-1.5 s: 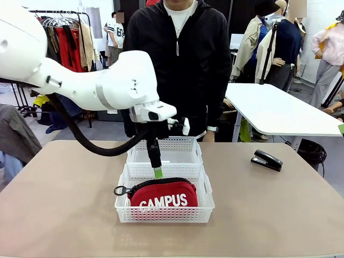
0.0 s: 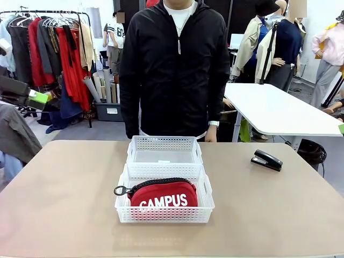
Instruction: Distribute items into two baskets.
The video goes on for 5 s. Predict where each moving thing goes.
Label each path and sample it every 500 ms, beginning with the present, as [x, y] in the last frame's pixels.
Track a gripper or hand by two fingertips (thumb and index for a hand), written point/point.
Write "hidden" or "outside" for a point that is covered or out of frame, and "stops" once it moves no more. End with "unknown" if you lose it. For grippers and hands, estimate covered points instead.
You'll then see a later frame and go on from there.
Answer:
hand on the right: [205, 144]/[209, 152] [225, 127]/[238, 132] [246, 110]/[268, 112] [236, 134]/[258, 142] [229, 137]/[251, 145] [228, 137]/[250, 146] [229, 137]/[250, 146] [229, 137]/[250, 146] [230, 138]/[251, 147] stops
robot's left gripper: [48, 101]/[45, 106] [31, 106]/[31, 113] [29, 105]/[30, 114] [28, 102]/[31, 112] stops
robot's right gripper: outside/[341, 129] outside/[341, 129] outside/[341, 129] outside/[341, 129] outside/[341, 129] outside/[341, 129] outside/[341, 129] [337, 138]/[331, 132] [321, 143]/[313, 140] [309, 145]/[303, 146] [297, 145]/[292, 150]

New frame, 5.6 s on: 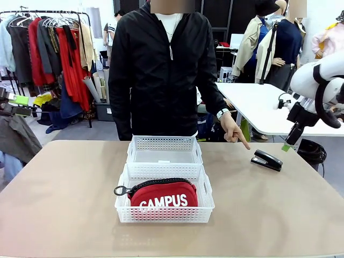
robot's right gripper: [288, 143]/[284, 150] [281, 147]/[278, 155] [282, 147]/[279, 155] [282, 148]/[279, 156] [281, 153]/[278, 161] [275, 153]/[272, 161] [273, 155]/[271, 163] [272, 157]/[270, 165] [270, 159]/[269, 166] [268, 162]/[268, 167] [268, 163]/[268, 166]

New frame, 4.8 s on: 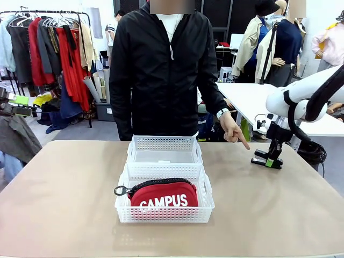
black stapler: [267, 160] [267, 160] [264, 155] [262, 148] [260, 141] [260, 136] [267, 133] [273, 130] stops
hand on the right: [229, 139]/[249, 149] [229, 139]/[249, 149] [228, 138]/[248, 147] [217, 141]/[231, 150] [206, 144]/[215, 152] [199, 147]/[202, 155] [203, 148]/[207, 156] [200, 149]/[203, 157] [198, 148]/[202, 156] [197, 146]/[200, 155] [196, 145]/[200, 153]
robot's right gripper: [268, 163]/[268, 166] [268, 163]/[268, 166] [265, 158]/[265, 161] [259, 148]/[260, 152] [255, 142]/[256, 146] [261, 138]/[262, 142] [268, 135]/[269, 140] [273, 132]/[276, 137] stops

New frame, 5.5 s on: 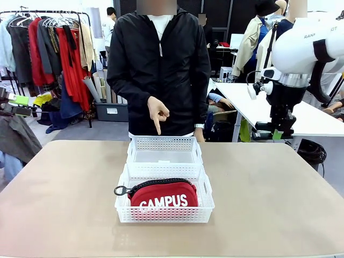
black stapler: [273, 131] [264, 130] [256, 129] [238, 127] [224, 130] [211, 134] [199, 133] [185, 136] [174, 141] [171, 145] [172, 149]
hand on the left: [164, 116]/[160, 134] [164, 117]/[160, 136] [164, 119]/[160, 138] [165, 121]/[161, 140] [166, 122]/[161, 141] [166, 121]/[161, 140] [165, 121]/[160, 140] [164, 120]/[159, 139] [163, 120]/[157, 137] [149, 137]/[144, 148] outside
robot's right gripper: [273, 134]/[276, 139] [272, 134]/[275, 139] [257, 131]/[259, 136] [238, 130]/[240, 134] [225, 131]/[227, 135] [212, 137]/[215, 141] [199, 135]/[202, 139] [186, 137]/[188, 141] [175, 144]/[176, 147] [171, 147]/[171, 151] [173, 151]/[174, 155]

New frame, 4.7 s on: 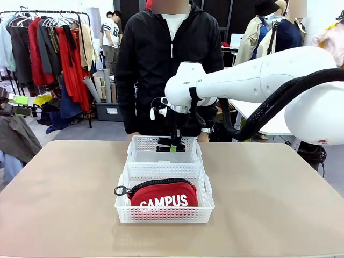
black stapler: [171, 146] [172, 150] [173, 152] [173, 153] [173, 153] [170, 155] stops
robot's right gripper: [172, 148]/[172, 152] [174, 153]/[174, 157] [174, 155]/[175, 158] [174, 155]/[175, 159] [174, 156]/[174, 160] [172, 155]/[172, 160] [173, 145]/[173, 154] [174, 139]/[174, 151] stops

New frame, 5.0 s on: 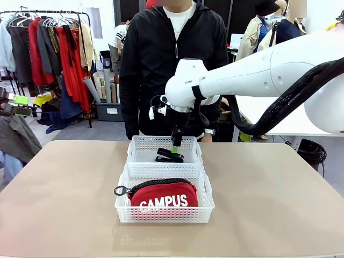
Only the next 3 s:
robot's right gripper: [174, 141]/[174, 152] [175, 140]/[175, 151] [194, 122]/[191, 129] [221, 118]/[218, 118] [249, 116]/[246, 109] [273, 114]/[272, 104] [285, 115]/[287, 104]

